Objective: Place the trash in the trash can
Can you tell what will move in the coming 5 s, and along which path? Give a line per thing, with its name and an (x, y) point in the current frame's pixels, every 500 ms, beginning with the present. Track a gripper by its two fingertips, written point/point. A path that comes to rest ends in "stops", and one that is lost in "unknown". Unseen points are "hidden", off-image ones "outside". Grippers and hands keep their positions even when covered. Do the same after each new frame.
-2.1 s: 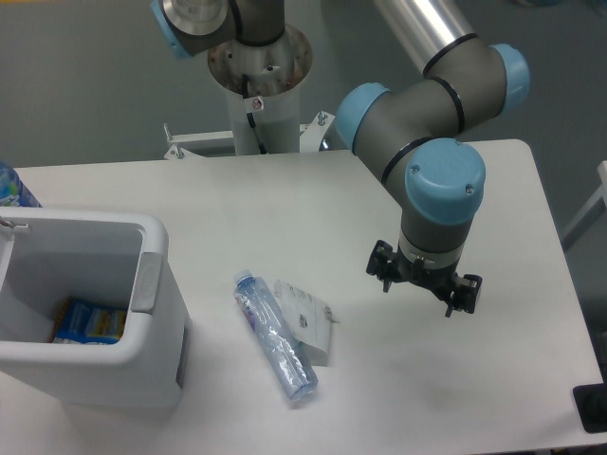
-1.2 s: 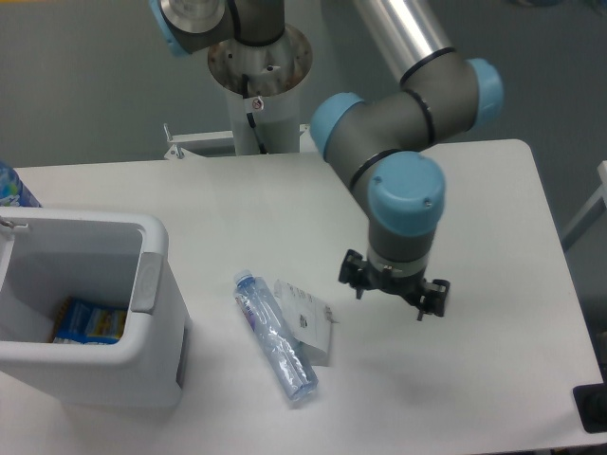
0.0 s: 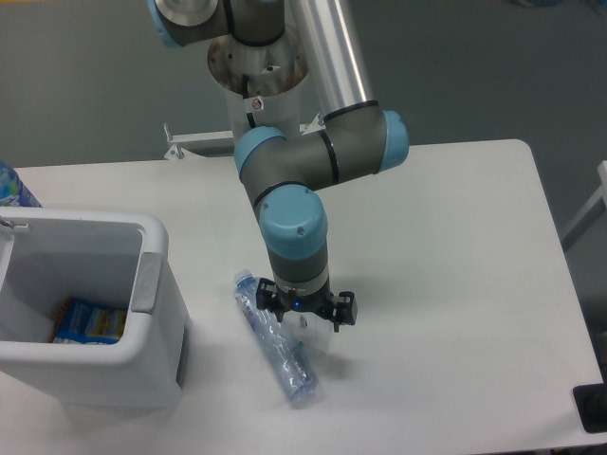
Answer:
white plastic wrapper: (307, 320) (309, 323) (325, 326) (332, 336) (345, 358) (347, 377) (317, 373) (205, 338) (94, 303) (64, 292) (104, 310)
gripper: (335, 325)/(282, 316) (328, 331)/(285, 325) (308, 331)/(308, 331) (310, 330)/(310, 330) (345, 343)/(345, 343) (357, 358)/(357, 358) (331, 342)/(331, 342) (247, 315)/(247, 315) (82, 258)/(82, 258) (64, 259)/(58, 257) (109, 265)/(20, 236)

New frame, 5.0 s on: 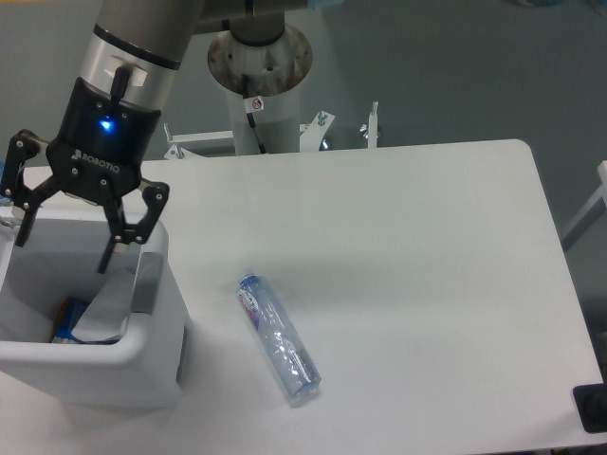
gripper: (109, 265)/(20, 236) (208, 310)/(120, 296) (331, 358)/(259, 361) (357, 357)/(300, 372) (345, 352)/(292, 369) (336, 355)/(283, 373) (334, 363)/(281, 378) (323, 365)/(271, 378) (327, 369)/(275, 382) (330, 375)/(279, 388) (320, 377)/(286, 386)

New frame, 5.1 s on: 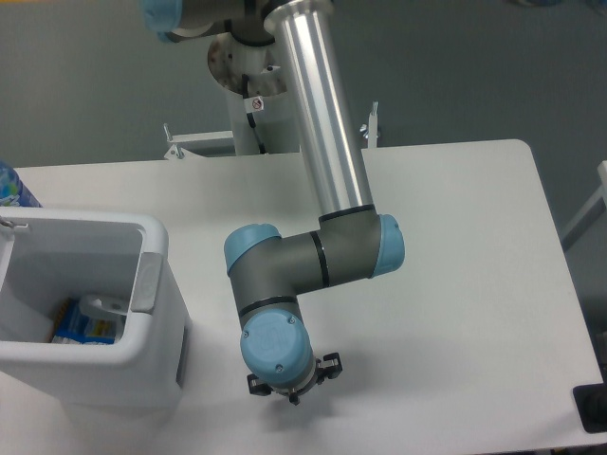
clear plastic bottle: hidden hidden (296, 337) (273, 323) (217, 303) (112, 291) (37, 305) (19, 321) (60, 316) (78, 316) (55, 325)
gripper: (319, 377)/(286, 386) (311, 379)/(292, 384) (339, 386)/(317, 393) (367, 369)/(338, 373) (258, 328)/(222, 318) (96, 329)/(62, 310) (31, 348)/outside (24, 368)/outside (31, 364)/outside (37, 354)/outside (81, 358)/outside

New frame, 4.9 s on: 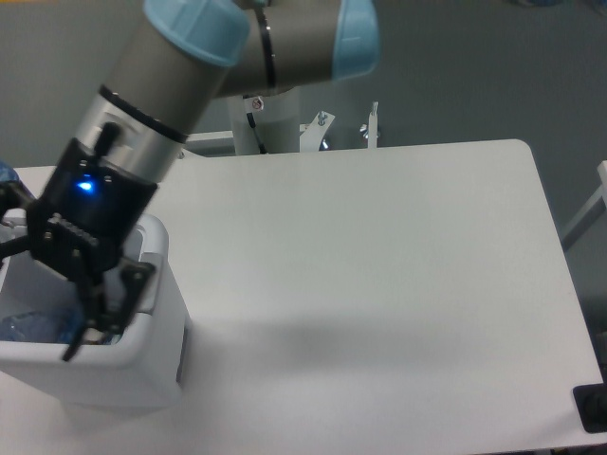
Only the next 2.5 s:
gripper: (62, 355)/outside (246, 372)/(164, 340) (365, 357)/(295, 341) (384, 347)/(320, 337) (419, 322)/(359, 307) (418, 317)/(361, 298)

